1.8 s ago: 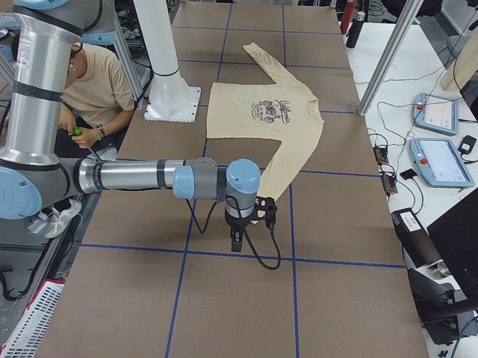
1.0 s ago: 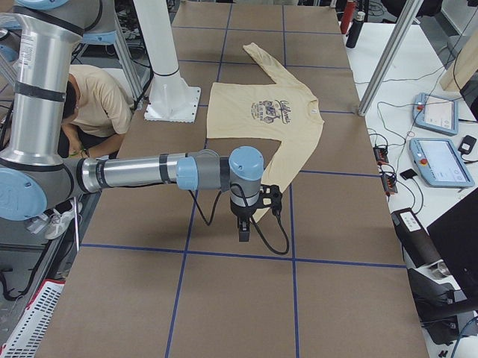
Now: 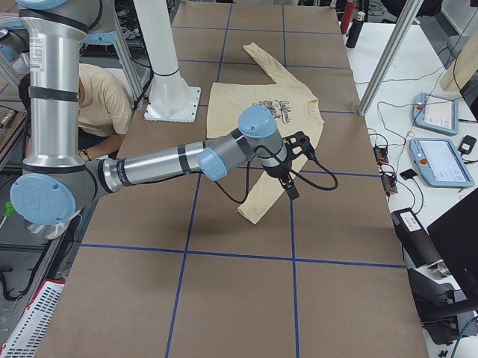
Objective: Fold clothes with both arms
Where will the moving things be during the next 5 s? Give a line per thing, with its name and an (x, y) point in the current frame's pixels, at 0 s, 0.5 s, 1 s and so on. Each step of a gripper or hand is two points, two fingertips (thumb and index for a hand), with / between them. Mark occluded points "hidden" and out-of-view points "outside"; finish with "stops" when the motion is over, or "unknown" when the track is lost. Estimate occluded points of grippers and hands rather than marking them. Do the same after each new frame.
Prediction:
green-handled reacher tool: (1, 223) (3, 220) (5, 219) (16, 241) (28, 263) (39, 257) (42, 256) (37, 267) (32, 277) (37, 267) (50, 240)
hand on the left: (15, 207)/(10, 211) (16, 208)/(10, 213) (17, 209)/(11, 214) outside outside outside outside outside outside outside (46, 196)/(38, 198)
robot's right gripper: (283, 175)/(295, 196) (283, 168)/(291, 189) (277, 166)/(281, 185) (270, 188)/(272, 207) (261, 202)/(262, 218) (258, 206)/(260, 221) (257, 212)/(258, 225) (257, 215)/(258, 224) (259, 217)/(259, 217) (263, 195)/(263, 195) (281, 138)/(281, 138)

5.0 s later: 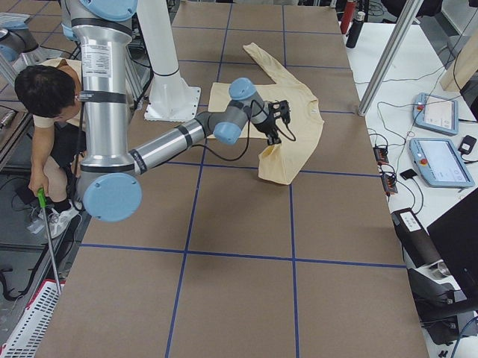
pale yellow long-sleeved shirt: (272, 118) (270, 112) (269, 110) stops
green-handled reacher tool: (50, 240) (51, 243) (49, 247) (46, 252) (40, 251) (27, 242) (25, 236) (27, 231) (29, 229) (34, 236) (39, 243)
hand on the left: (46, 195)/(38, 197) (48, 208)/(39, 211) (47, 210)/(38, 212) (46, 210)/(36, 212) (42, 202)/(33, 202) (36, 180)/(27, 179) (35, 171)/(26, 169) (36, 165)/(28, 164) (35, 162)/(27, 162) (28, 170)/(20, 171) (22, 178)/(14, 179)
robot's left gripper: outside outside outside outside outside outside (280, 8)/(272, 14) (271, 20)/(263, 26) (266, 30)/(259, 36) (259, 35)/(252, 42) (253, 40)/(245, 46)
robot's right gripper: (279, 142)/(279, 142) (296, 87)/(296, 87) (298, 60)/(298, 60) (297, 54)/(297, 54) (296, 38)/(294, 44) (301, 34)/(298, 45) (291, 61)/(291, 73) (274, 99)/(278, 113) (262, 144)/(268, 161) (259, 156)/(266, 175) (260, 156)/(266, 175)

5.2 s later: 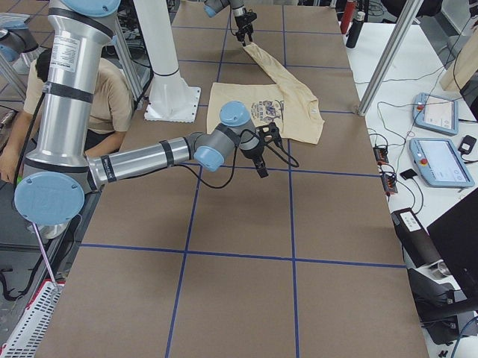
green-handled reacher tool: (41, 246) (41, 248) (40, 250) (41, 252) (47, 249) (52, 240) (54, 236) (54, 236) (54, 234) (54, 229) (54, 225)
hand on the left: (19, 181)/(11, 183) outside outside outside outside outside outside outside outside outside (50, 185)/(41, 187)
robot's left gripper: (251, 43)/(244, 48) (248, 46)/(242, 50) (246, 49)/(244, 50) (247, 48)/(247, 48) (259, 43)/(259, 43) (281, 42)/(280, 42) (295, 49)/(295, 49) (300, 78)/(300, 78) (294, 105)/(294, 106) (294, 108)/(294, 115) (280, 85)/(276, 93)
robot's right gripper: (260, 156)/(266, 175) (259, 156)/(266, 175) (260, 157)/(266, 176) (260, 157)/(266, 176) (260, 156)/(266, 175) (260, 156)/(266, 175) (260, 156)/(266, 175) (260, 155)/(266, 174) (260, 155)/(266, 174) (264, 149)/(269, 168) (266, 129)/(269, 148)

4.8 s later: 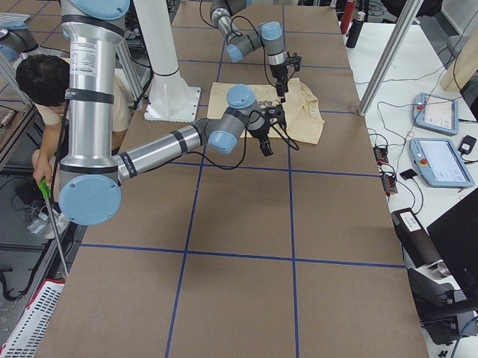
green-handled reacher tool: (54, 225) (54, 225) (55, 224) (57, 223) (56, 222) (51, 223) (48, 235) (52, 234) (66, 213) (81, 192) (84, 182)
hand on the left: (49, 185)/(40, 187) (51, 185)/(41, 187) (52, 185)/(42, 187) (53, 185)/(43, 187) (49, 183)/(40, 185) (39, 177)/(31, 181) (51, 177)/(42, 182) (61, 174)/(53, 182) (71, 168)/(64, 176) (80, 162)/(74, 171) outside
hand on the right: outside outside (74, 171)/(81, 177) (74, 171)/(81, 178) (73, 171)/(81, 178) (73, 171)/(81, 178) (72, 171)/(80, 179) (72, 172)/(80, 180) (75, 176)/(83, 183) stops
robot's left gripper: (287, 95)/(284, 104) (268, 69)/(263, 76) (245, 65)/(241, 71) (220, 76)/(217, 82) (213, 83)/(211, 88) (215, 84)/(213, 88) (218, 83)/(216, 88) stops
robot's right gripper: (267, 135)/(271, 154) (258, 118)/(260, 135) (234, 106)/(232, 121) (223, 111)/(221, 126) (223, 112)/(221, 127) (223, 112)/(221, 127) (223, 112)/(221, 126) (223, 113)/(221, 127) (219, 117)/(217, 131) (214, 130)/(213, 138) (213, 133)/(212, 140)

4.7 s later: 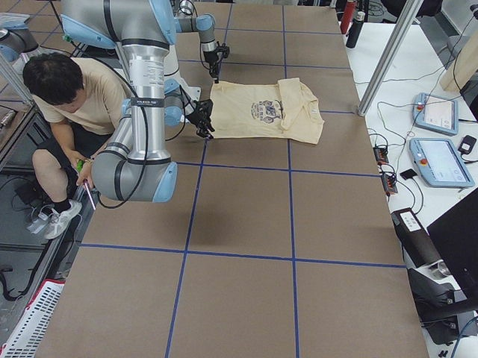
pale yellow long-sleeved shirt: (266, 112) (266, 112) (266, 112) (266, 112) (262, 109) (252, 103) (248, 102) (249, 107) (253, 108) (257, 109) (259, 110)
green-handled reacher tool: (86, 184) (83, 181) (79, 178) stops
hand on the left: (84, 160)/(78, 169) outside outside outside outside outside (35, 133)/(25, 128) (35, 133)/(25, 128) (39, 133)/(29, 130) (43, 133)/(34, 132) (46, 133)/(37, 133)
hand on the right: (78, 182)/(87, 188) (73, 175)/(82, 182) (68, 168)/(76, 176) (66, 167)/(75, 175) (66, 167)/(75, 174) stops
robot's left gripper: (217, 84)/(217, 84) (217, 84)/(217, 84) (217, 84)/(217, 84) (217, 84)/(217, 84) (217, 83)/(217, 84) (210, 64)/(210, 64) (202, 43)/(201, 43) (219, 61)/(219, 61) (251, 57)/(251, 57) (260, 54)/(260, 54) (269, 66)/(269, 66)
robot's right gripper: (214, 132)/(212, 139) (213, 134)/(212, 140) (213, 135)/(212, 139) (212, 136)/(212, 140) (212, 136)/(212, 137) (207, 110)/(207, 110) (192, 90)/(192, 90) (214, 97)/(214, 97) (246, 96)/(246, 96) (260, 96)/(260, 96) (276, 112)/(276, 113)

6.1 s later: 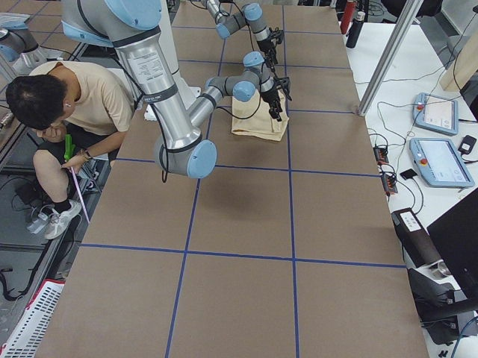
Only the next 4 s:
pale yellow long-sleeved shirt: (260, 111) (260, 111) (260, 111) (260, 111) (260, 111) (260, 107) (259, 102) (284, 88) (291, 84)
hand on the left: (47, 133)/(37, 133) (43, 133)/(33, 131) (40, 133)/(30, 130) (37, 133)/(28, 129) stops
robot's left gripper: (276, 66)/(274, 72) (260, 65)/(257, 72) (244, 77)/(242, 84) (241, 81)/(239, 87) (237, 85)/(235, 89) (238, 85)/(238, 85) (262, 73)/(262, 73) (303, 66)/(303, 66) (318, 59)/(315, 65)

